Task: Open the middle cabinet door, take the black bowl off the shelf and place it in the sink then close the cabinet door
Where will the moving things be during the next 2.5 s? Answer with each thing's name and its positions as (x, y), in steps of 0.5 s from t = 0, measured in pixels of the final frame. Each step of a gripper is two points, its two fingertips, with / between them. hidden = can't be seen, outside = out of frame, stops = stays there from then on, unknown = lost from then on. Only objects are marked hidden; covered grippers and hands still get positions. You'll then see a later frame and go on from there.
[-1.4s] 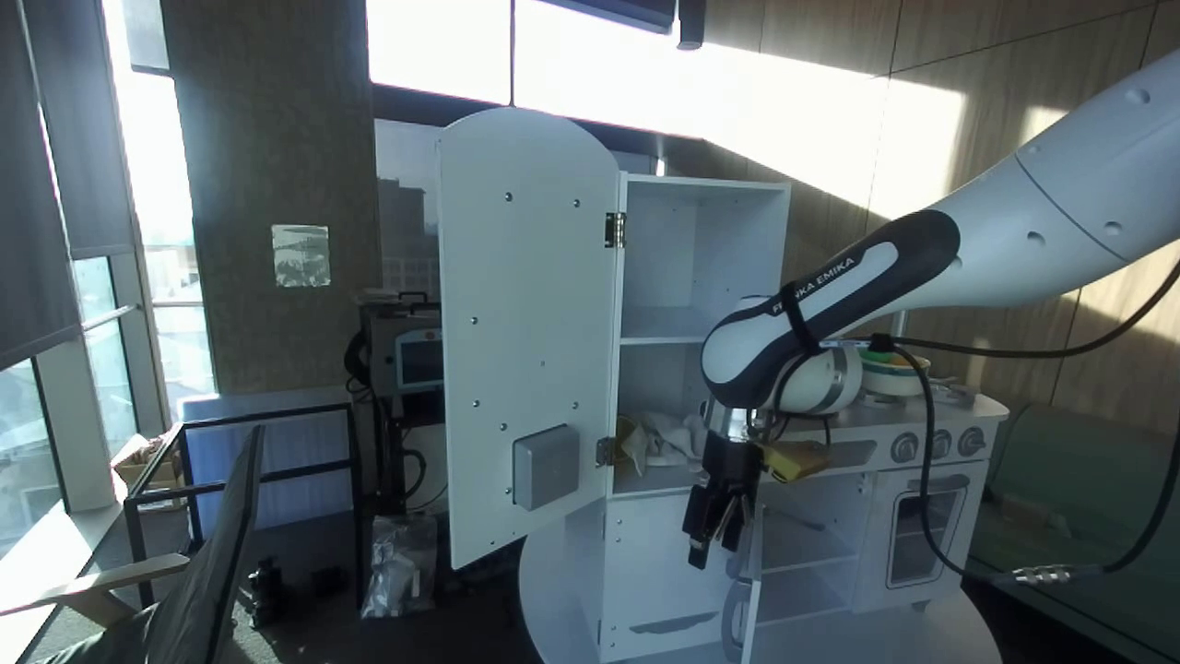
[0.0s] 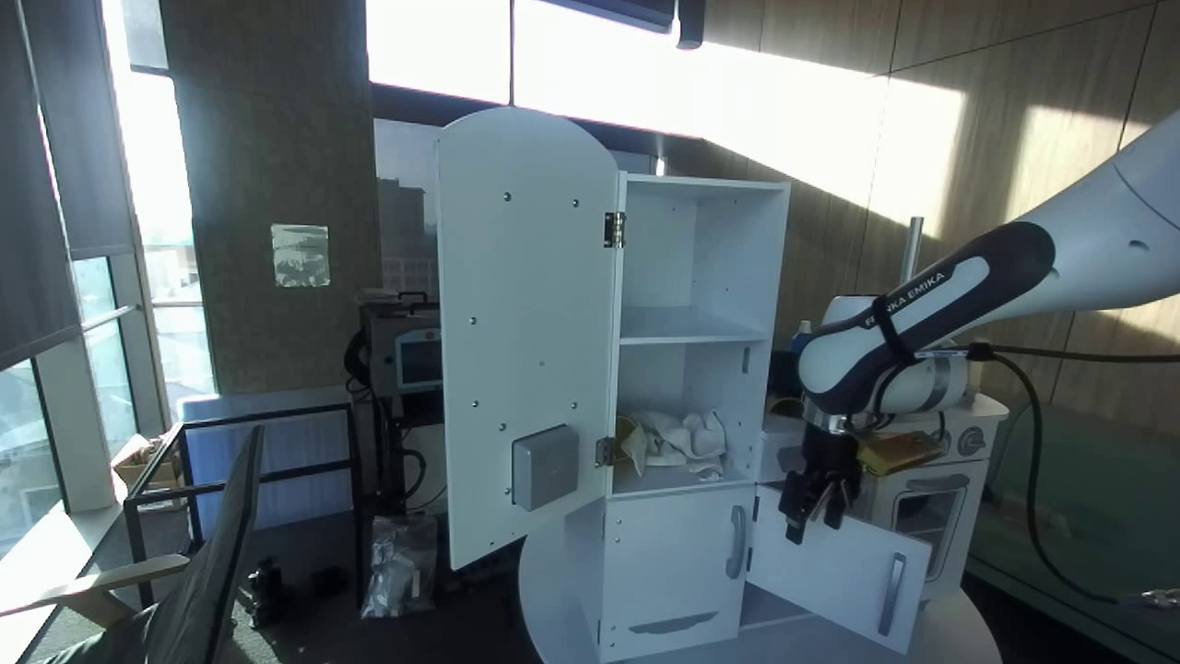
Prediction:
white cabinet door with gray handle: (837, 570) (832, 551) (827, 539) (826, 537) (824, 536) (811, 527)
gripper: (831, 527)/(796, 542) (850, 513)/(811, 525) (852, 504)/(810, 514) (879, 504)/(836, 517) (873, 510)/(829, 522) (851, 506)/(808, 515)

